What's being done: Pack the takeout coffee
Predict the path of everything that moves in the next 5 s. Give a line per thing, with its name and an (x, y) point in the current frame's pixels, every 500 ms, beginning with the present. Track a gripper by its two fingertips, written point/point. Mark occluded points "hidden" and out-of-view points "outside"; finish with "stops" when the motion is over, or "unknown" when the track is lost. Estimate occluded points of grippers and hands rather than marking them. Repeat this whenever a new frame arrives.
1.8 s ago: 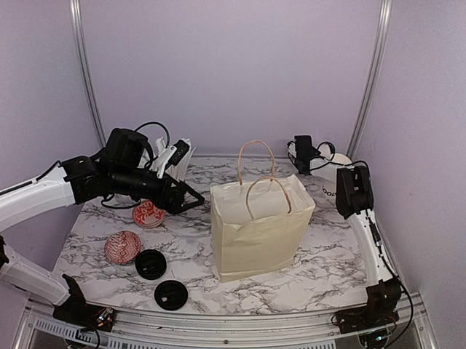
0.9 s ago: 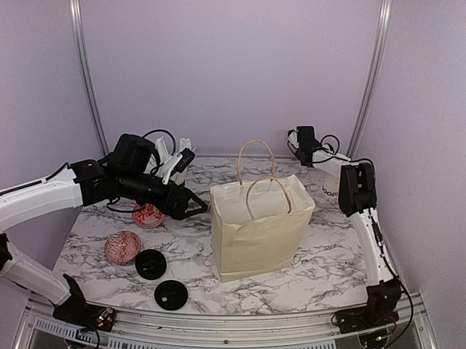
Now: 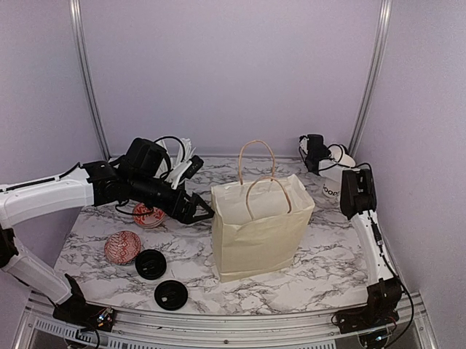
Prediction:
cream paper bag: (260, 227) (261, 226) (264, 227) (266, 228) (271, 225) (272, 225) (276, 223) (281, 219) (283, 216) stops
white coffee cup with black lid: (335, 153) (335, 153) (335, 153) (335, 153) (335, 153) (335, 153) (336, 150) (335, 149) (332, 150) (329, 147) (329, 139)
robot's left gripper: (195, 205)/(213, 215) (198, 204)/(216, 215) (197, 208)/(215, 219) (205, 210)/(223, 222) (211, 209)/(231, 220) (206, 205)/(228, 216) (207, 201)/(231, 208) (216, 192)/(243, 196) (217, 191)/(245, 194) (210, 190)/(238, 194) (204, 193)/(232, 200)
robot's right gripper: (323, 153)/(323, 153) (319, 144)/(319, 144) (325, 128)/(336, 121) (340, 136)/(358, 136) (332, 149)/(346, 159) (329, 154)/(338, 169) (331, 147)/(336, 163) (335, 144)/(337, 159) (334, 146)/(335, 156) (330, 146)/(331, 156) (332, 132)/(334, 141)

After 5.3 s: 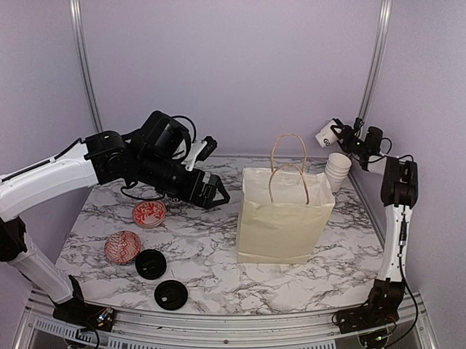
white coffee cup with black lid: (329, 134) (313, 131) (297, 127) (275, 117) (241, 113) (212, 154) (194, 201) (178, 208) (195, 254) (201, 263) (204, 266)
robot's left gripper: (201, 192)/(228, 200) (193, 160)/(222, 171) (191, 152)/(219, 165) (176, 154)/(203, 167) (149, 142)/(179, 154) (118, 137)/(148, 146) (132, 145)/(161, 158) (107, 136)/(136, 146) (120, 148)/(149, 161) (130, 162)/(158, 179) (152, 197)/(173, 218)
robot's right gripper: (332, 128)/(335, 137) (321, 109)/(326, 114) (297, 123)/(303, 127) (273, 115)/(280, 117) (246, 100)/(255, 94) (202, 175)/(209, 159) (195, 197)/(202, 177) (179, 221)/(181, 194) (203, 282)/(201, 258) (202, 280)/(201, 258) (208, 284)/(206, 256)

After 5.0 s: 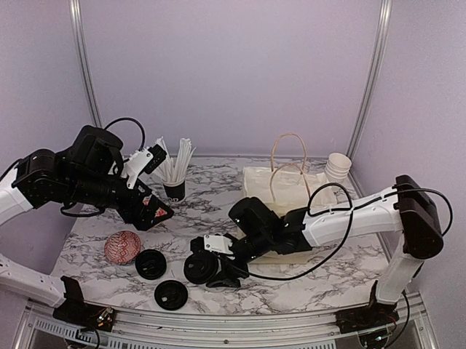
white coffee cup with black lid: (205, 265) (193, 287) (194, 288) (190, 287) (191, 286) (192, 286) (192, 287) (188, 266) (183, 239) stops
black plastic lid: (171, 294) (170, 294) (168, 304) (168, 308) stops
robot's left gripper: (151, 193)/(172, 214) (170, 227)/(185, 257) (145, 214)/(169, 239) (129, 210)/(157, 229) (132, 216)/(158, 235) (146, 222)/(163, 247) (141, 219)/(157, 245) (143, 216)/(156, 245) (150, 214)/(162, 248) (161, 223)/(169, 254) (164, 228)/(171, 255)
robot's right gripper: (208, 285)/(206, 257) (214, 277)/(210, 242) (211, 292)/(205, 258) (211, 305)/(204, 273) (203, 298)/(200, 273) (199, 284)/(195, 252) (204, 300)/(199, 278) (201, 255)/(198, 233) (201, 256)/(195, 233) (202, 259)/(195, 236) (204, 262)/(196, 235)

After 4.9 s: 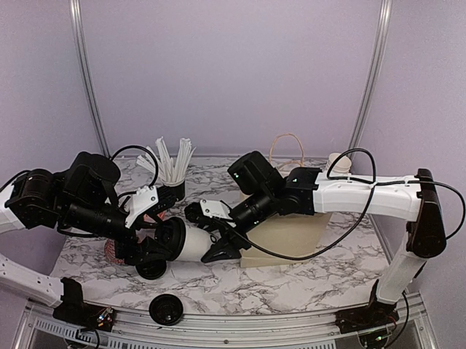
cream paper bag: (284, 219) (284, 219) (284, 219) (284, 219) (283, 210) (280, 196) (274, 206) (270, 213) (268, 217) (266, 222) (266, 225)
white coffee cup with black lid: (185, 241) (183, 221) (184, 198) (220, 163) (256, 167) (262, 179) (256, 179) (251, 184) (248, 193) (246, 202) (248, 210)
white coffee cup with black lid: hidden hidden hidden hidden (290, 221) (292, 205) (287, 218) (285, 225) (285, 226) stops
brown cardboard cup carrier: hidden hidden hidden hidden hidden (276, 206) (272, 213) (270, 216) stops
robot's left gripper: (164, 227)/(170, 254) (153, 207)/(160, 235) (150, 186)/(159, 213) (180, 151)/(194, 177) (228, 154)/(242, 179) (238, 164)/(254, 186) (230, 166)/(247, 187) (233, 180)/(247, 202) (226, 188)/(239, 211) (228, 188)/(241, 212) (232, 194)/(242, 219)
robot's right gripper: (203, 261)/(196, 236) (211, 208)/(202, 166) (282, 156)/(290, 137) (291, 161)/(292, 159) (289, 150)/(289, 150) (287, 148)/(287, 148) (283, 164)/(283, 164) (277, 170)/(277, 170) (280, 174)/(278, 162) (299, 152)/(299, 137) (275, 179)/(280, 175)

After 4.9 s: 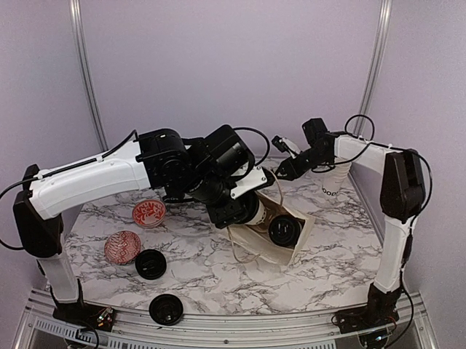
cream paper bag: (266, 225) (266, 231) (265, 238) (261, 241) (253, 242) (248, 242) (248, 241) (246, 243) (242, 251) (246, 251) (248, 244)
white coffee cup with black lid: (248, 209) (246, 217) (245, 224) (242, 229) (234, 238) (226, 239) (225, 240) (224, 243) (222, 255) (227, 259) (229, 257)
white coffee cup with black lid: (285, 228) (283, 230) (281, 235) (278, 240) (271, 246) (267, 246) (267, 246) (264, 250) (260, 267) (264, 267) (265, 260)
brown cardboard cup carrier: (270, 220) (269, 223) hidden hidden (256, 239) (252, 239) (251, 240) (249, 242) (245, 256) (248, 262) hidden
robot's left gripper: (232, 193)/(242, 219) (233, 197)/(241, 223) (232, 211)/(237, 237) (238, 208)/(242, 235) (233, 217)/(234, 244) (222, 216)/(223, 244) (223, 220)/(224, 247) (225, 227)/(225, 253) (219, 243)/(221, 270) (227, 243)/(230, 268) (229, 236)/(236, 261)
robot's right gripper: (276, 176)/(281, 173) (265, 197)/(268, 195) (255, 213)/(257, 211) (248, 221)/(249, 220) (242, 229)/(243, 227) (241, 229)/(242, 227) (240, 229)/(240, 228) (237, 232)/(237, 230) (231, 243)/(230, 239) (265, 199)/(268, 194) (268, 208)/(271, 201)

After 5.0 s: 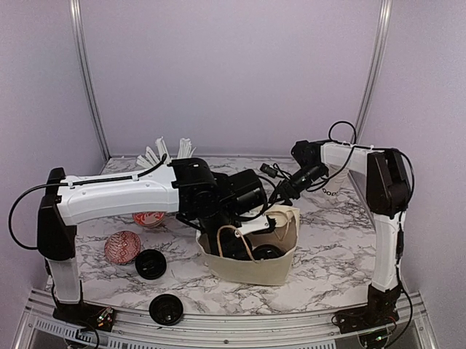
white coffee cup with black lid: (230, 257) (221, 258) (217, 258) stops
white wrapped straw: (162, 172) hidden (162, 172) (162, 172) (162, 172) (162, 172) (162, 160) (167, 129) (185, 166) (179, 165) (192, 202)
robot's left gripper: (229, 237)/(236, 262) (235, 213)/(248, 247) (235, 158)/(255, 195) (142, 120)/(167, 129) (149, 144)/(163, 145) (158, 160)/(163, 160) (162, 141)/(162, 141) (140, 107)/(140, 107) (158, 152)/(158, 152) (125, 115)/(125, 115) (196, 187)/(208, 195)
robot's right gripper: (268, 209)/(271, 202) (269, 205)/(272, 197) (269, 201)/(273, 194) (276, 192)/(282, 181) (282, 199)/(288, 186) (282, 202)/(287, 190) (282, 203)/(287, 191) (281, 206)/(286, 195) (281, 206)/(285, 196) (280, 208)/(284, 198) (280, 210)/(284, 200)

